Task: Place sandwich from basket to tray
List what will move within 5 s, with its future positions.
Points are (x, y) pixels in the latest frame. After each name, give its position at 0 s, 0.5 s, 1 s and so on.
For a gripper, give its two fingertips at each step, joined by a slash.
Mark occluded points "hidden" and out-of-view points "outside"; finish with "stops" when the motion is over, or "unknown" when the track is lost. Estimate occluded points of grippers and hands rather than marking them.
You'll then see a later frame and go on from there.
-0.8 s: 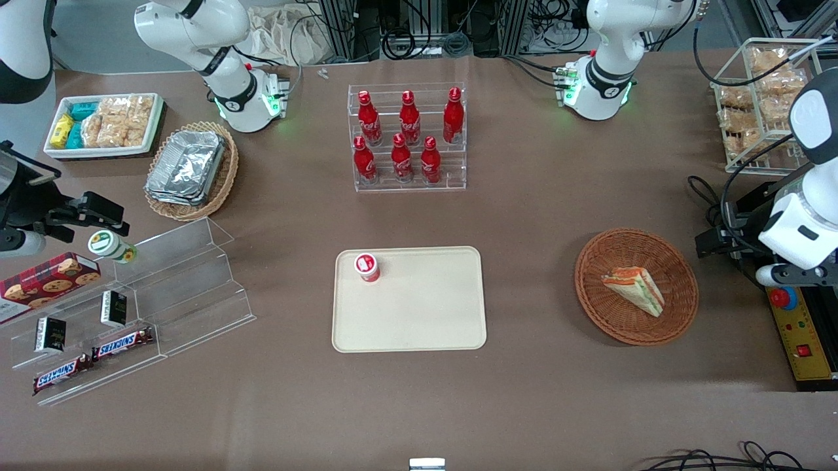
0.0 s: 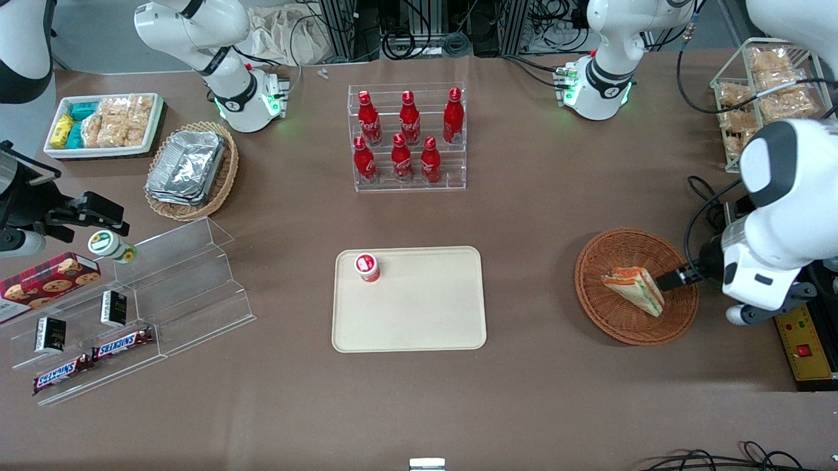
wrapped triangular sandwich: (635, 288) (635, 288) (636, 287) (636, 290) (639, 290) (649, 275) (658, 260) (549, 280) (478, 290) (464, 285) (463, 285)
gripper: (661, 286)/(701, 270) (633, 297)/(659, 271) (627, 288)/(652, 264) (631, 296)/(644, 276) (642, 309)/(645, 299) (683, 284)/(687, 275) (647, 261)/(656, 256) (544, 277)/(554, 274) (478, 290)/(486, 289) (456, 277)/(464, 277) (460, 279)/(467, 279)

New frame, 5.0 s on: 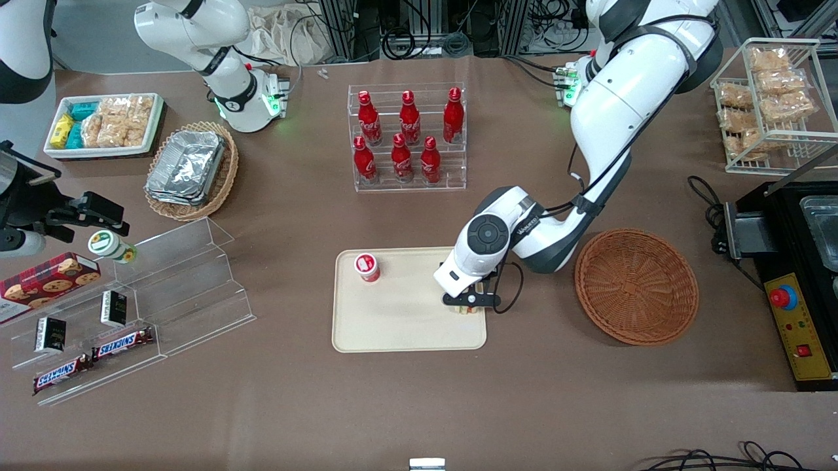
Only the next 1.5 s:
gripper: (459, 279)/(468, 279) (446, 285)/(478, 283) (493, 292)/(534, 282) (633, 270)/(681, 263)

